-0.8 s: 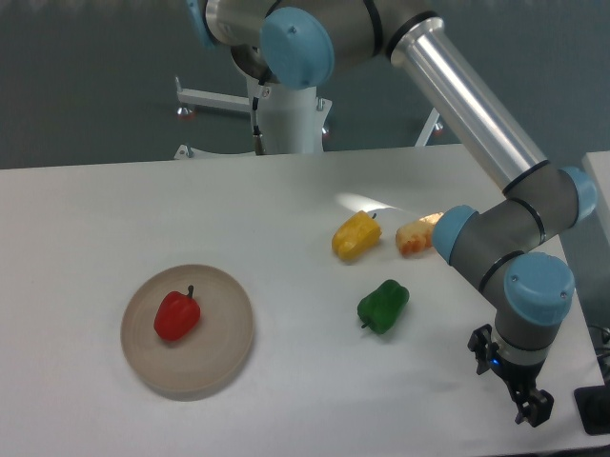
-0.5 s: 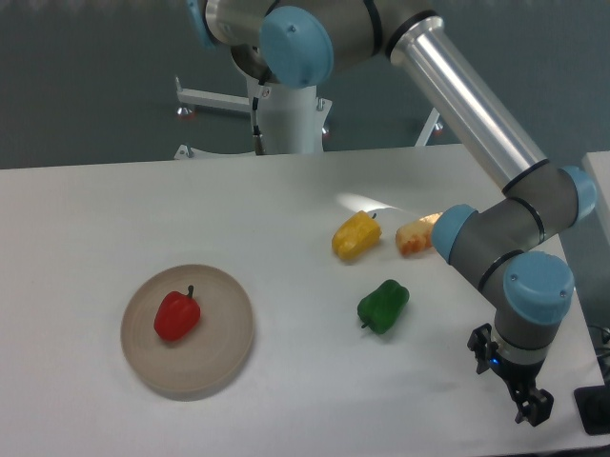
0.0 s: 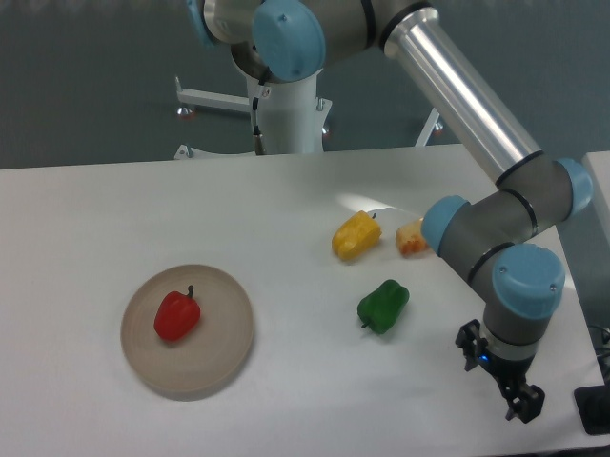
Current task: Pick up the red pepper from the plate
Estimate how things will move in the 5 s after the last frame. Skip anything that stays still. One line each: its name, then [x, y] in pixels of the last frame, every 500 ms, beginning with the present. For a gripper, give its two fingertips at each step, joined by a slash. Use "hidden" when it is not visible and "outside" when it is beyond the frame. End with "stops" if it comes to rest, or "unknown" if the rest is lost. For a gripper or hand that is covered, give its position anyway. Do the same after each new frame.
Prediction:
gripper: [513, 415]/[473, 369] [420, 379]/[377, 336] [307, 327]/[266, 289] [239, 317]/[193, 291] [228, 312]/[182, 289] [218, 315]/[173, 292] [211, 311]/[167, 288] [209, 318]/[166, 296] [209, 320]/[166, 298] [205, 321]/[163, 298] [196, 318]/[168, 303]

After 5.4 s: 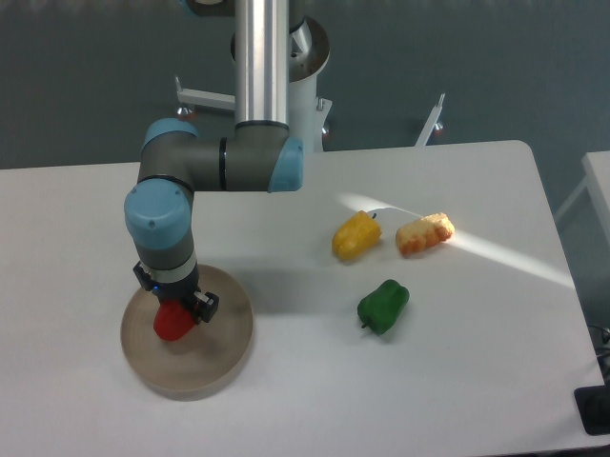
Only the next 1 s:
red bell pepper: [176, 316] [243, 313] [310, 309]
gripper: [191, 317]/[171, 305] [255, 319]/[235, 306] [335, 312]/[315, 297]

